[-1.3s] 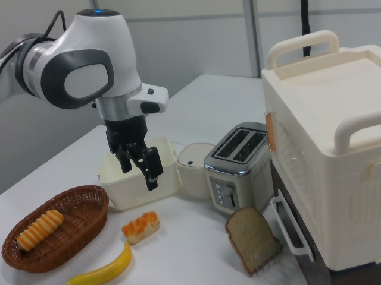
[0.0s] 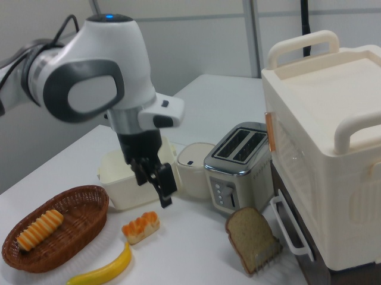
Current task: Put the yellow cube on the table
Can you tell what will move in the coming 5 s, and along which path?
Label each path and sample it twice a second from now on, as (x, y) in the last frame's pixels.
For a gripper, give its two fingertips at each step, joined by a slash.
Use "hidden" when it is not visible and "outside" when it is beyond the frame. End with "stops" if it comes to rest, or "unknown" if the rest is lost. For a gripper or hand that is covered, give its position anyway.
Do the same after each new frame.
gripper: (168, 206)/(146, 186) (177, 254)/(163, 225) outside/(195, 256) outside outside outside outside outside outside outside outside

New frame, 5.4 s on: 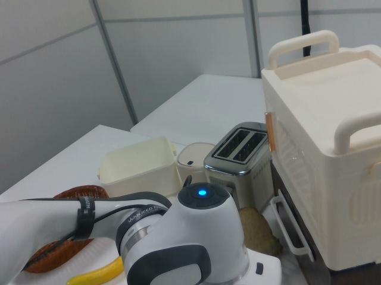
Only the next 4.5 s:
yellow cube: hidden hidden hidden (190, 229) (198, 232) (207, 235) (213, 237) stops
gripper: outside outside (197, 254)/(189, 241) (195, 234)/(188, 223) (198, 228)/(188, 211) (203, 225)/(191, 210) (184, 222)/(164, 209) (175, 223)/(150, 205) (163, 208)/(139, 191) (163, 207)/(139, 190)

